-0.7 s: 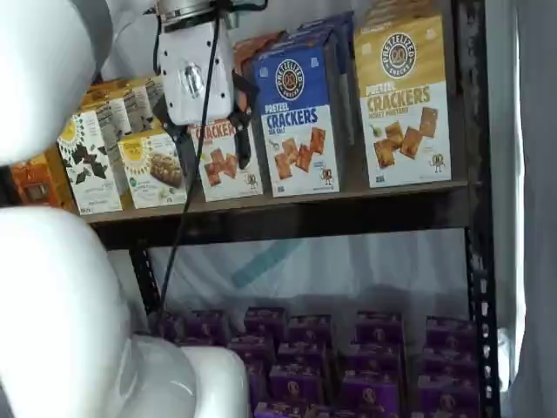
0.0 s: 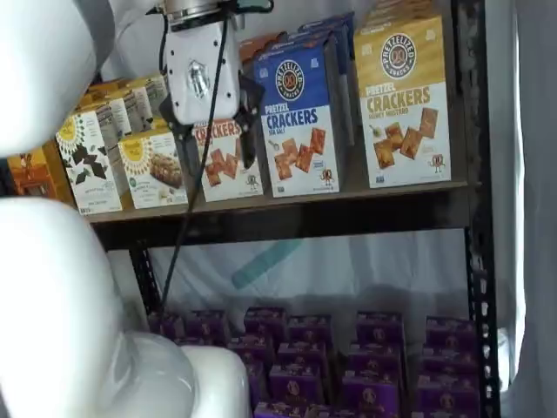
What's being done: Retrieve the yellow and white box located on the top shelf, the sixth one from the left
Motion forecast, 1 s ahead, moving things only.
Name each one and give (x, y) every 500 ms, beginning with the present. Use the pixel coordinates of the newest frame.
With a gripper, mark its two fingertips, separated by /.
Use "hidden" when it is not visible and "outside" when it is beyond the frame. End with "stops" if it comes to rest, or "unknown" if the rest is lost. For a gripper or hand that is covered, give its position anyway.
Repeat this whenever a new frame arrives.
gripper: (198, 168)/(248, 163) (241, 149)/(292, 140) (278, 127)/(329, 116)

